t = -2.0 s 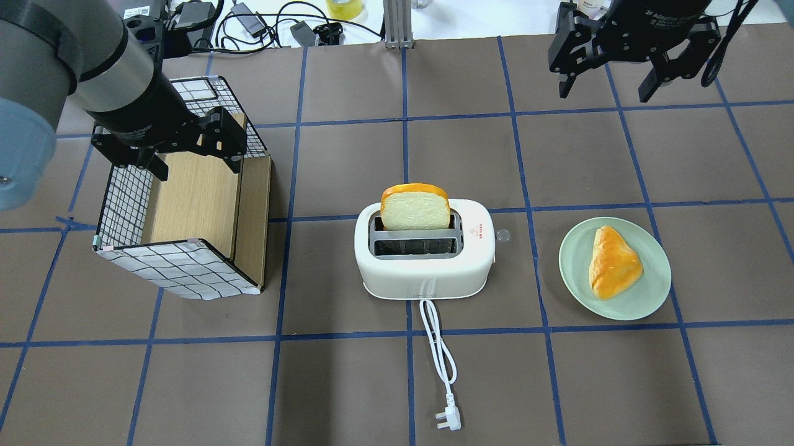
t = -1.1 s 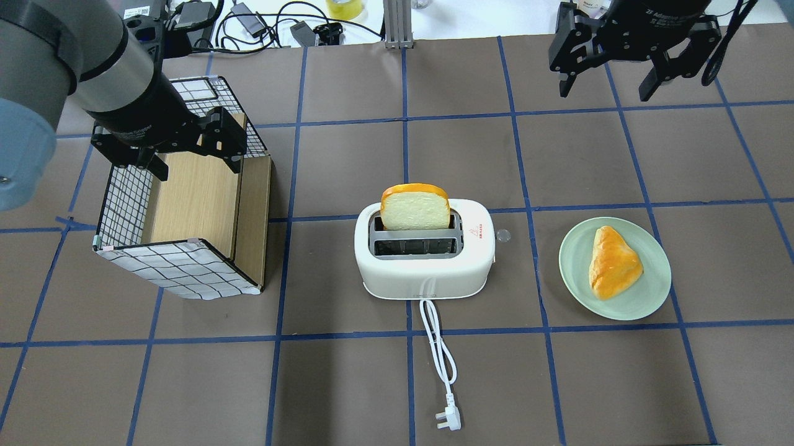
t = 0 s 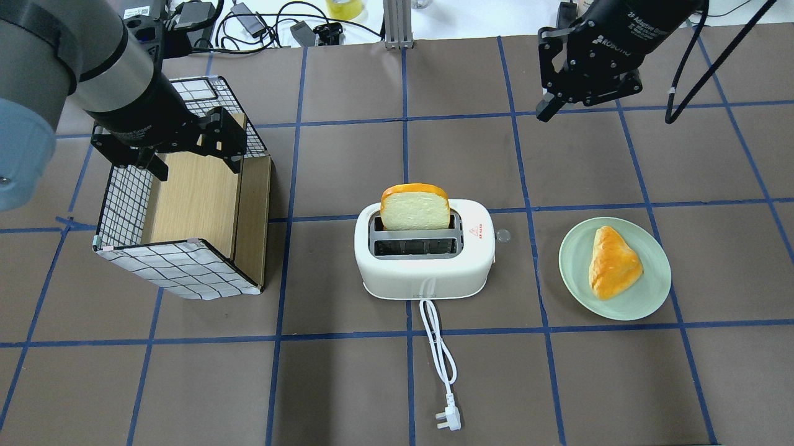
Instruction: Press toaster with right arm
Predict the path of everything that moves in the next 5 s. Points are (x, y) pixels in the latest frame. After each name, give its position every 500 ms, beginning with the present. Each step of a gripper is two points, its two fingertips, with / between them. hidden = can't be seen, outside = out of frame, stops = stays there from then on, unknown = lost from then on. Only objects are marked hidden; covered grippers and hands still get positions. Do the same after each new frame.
robot's right gripper: (540, 117)/(540, 117) (508, 132)/(508, 132) (511, 163)/(511, 163) (515, 194)/(515, 194) (502, 217)/(503, 217) (501, 224)/(501, 224) (500, 228)/(501, 228) (500, 228)/(500, 229) (500, 229)/(500, 229) (500, 230)/(500, 230) (499, 236)/(499, 236)

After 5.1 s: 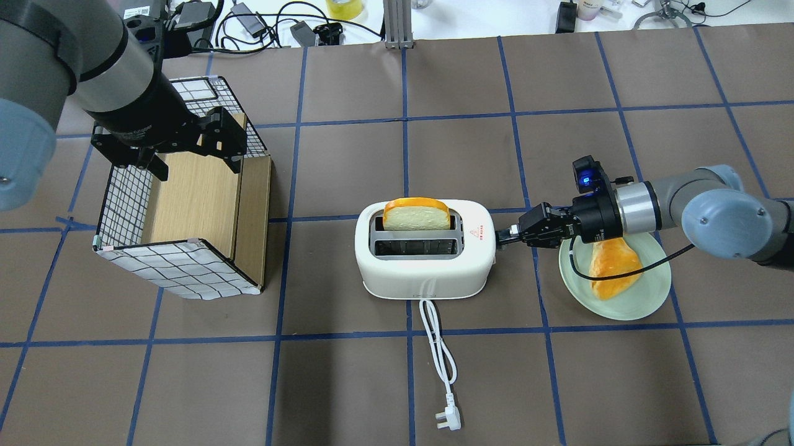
robot's right gripper: (498, 237)/(498, 237) (496, 243)/(496, 243) (495, 245)/(495, 245) (495, 245)/(495, 245) (496, 245)/(496, 245) (500, 236)/(500, 236) (517, 221)/(517, 221) (565, 177)/(566, 178) (618, 137)/(618, 137) (627, 124)/(628, 124) (627, 122)/(627, 122)

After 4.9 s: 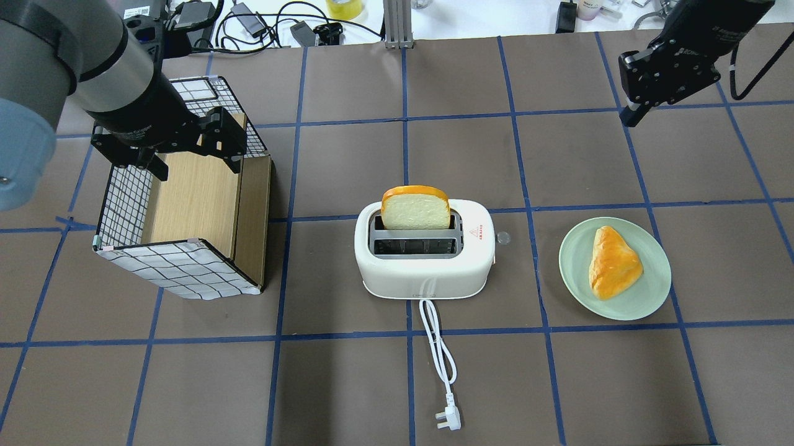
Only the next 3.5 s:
robot's right gripper: (627, 122)/(627, 122) (627, 121)/(628, 121) (629, 122)/(629, 122) (594, 113)/(595, 113) (581, 100)/(584, 100) (560, 90)/(605, 90) (552, 86)/(618, 85) (553, 85)/(619, 84)

